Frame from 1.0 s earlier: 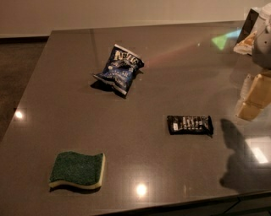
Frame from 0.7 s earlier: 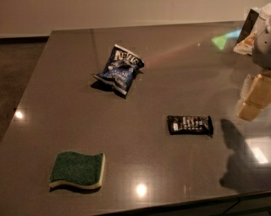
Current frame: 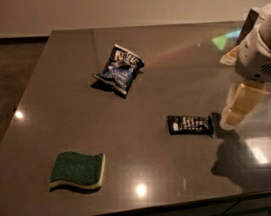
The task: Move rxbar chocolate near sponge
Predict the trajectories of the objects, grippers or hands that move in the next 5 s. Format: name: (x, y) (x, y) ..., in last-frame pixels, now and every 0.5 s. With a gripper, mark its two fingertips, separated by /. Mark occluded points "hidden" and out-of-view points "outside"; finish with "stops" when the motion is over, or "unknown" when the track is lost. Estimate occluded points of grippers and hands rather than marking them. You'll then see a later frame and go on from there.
black rxbar chocolate bar: (190, 125) (190, 125) (190, 125) (190, 125) (190, 126) (189, 127) (185, 132) (171, 130) (156, 133) (143, 145) (133, 155)
robot gripper with yellow fingers: (221, 61)/(225, 127) (209, 79)/(217, 142) (202, 91)/(210, 151) (196, 100)/(202, 149) (192, 107)/(197, 143) (191, 114)/(193, 135) (187, 121)/(189, 124) (173, 119)/(175, 123) (158, 121)/(160, 126) (144, 132)/(146, 136) (134, 143)/(136, 147)

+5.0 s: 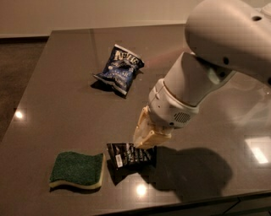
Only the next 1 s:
black rxbar chocolate bar: (133, 155) (129, 160) (129, 160)
robot gripper with yellow fingers: (134, 143)/(136, 147) (130, 143)/(134, 153) (128, 135)/(136, 162)

